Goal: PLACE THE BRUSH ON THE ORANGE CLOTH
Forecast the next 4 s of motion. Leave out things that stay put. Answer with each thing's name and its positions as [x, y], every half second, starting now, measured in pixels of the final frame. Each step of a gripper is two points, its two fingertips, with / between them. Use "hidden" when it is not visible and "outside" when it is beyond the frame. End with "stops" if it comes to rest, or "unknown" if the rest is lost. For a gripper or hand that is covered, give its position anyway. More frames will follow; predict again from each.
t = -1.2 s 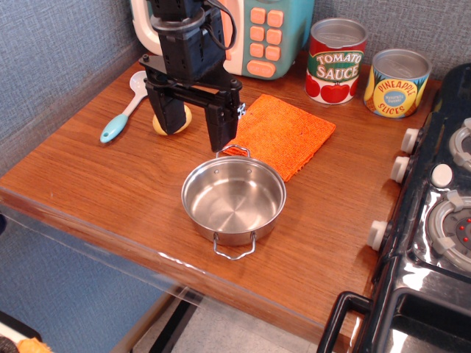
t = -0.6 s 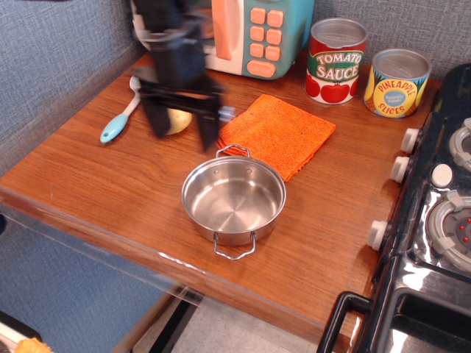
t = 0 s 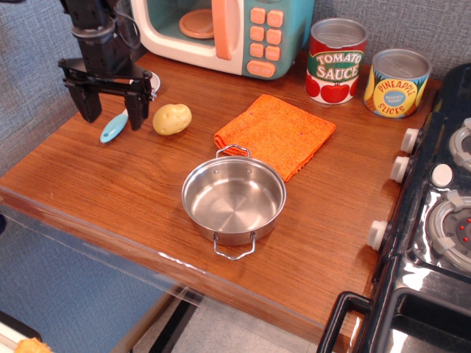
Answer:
white spoon-shaped brush with blue handle: [130, 105] [131, 102] [132, 87] [134, 71] [135, 56] [205, 83] [258, 100] [268, 109] [274, 115]
black robot gripper: [91, 120]/[136, 128] [90, 119]/[132, 127] [95, 107]/[131, 114] [101, 96]/[130, 101] [107, 84]/[130, 88] [176, 109]/[197, 114] [228, 123]/[247, 129] [228, 125]/[261, 140] [219, 113]/[264, 131]

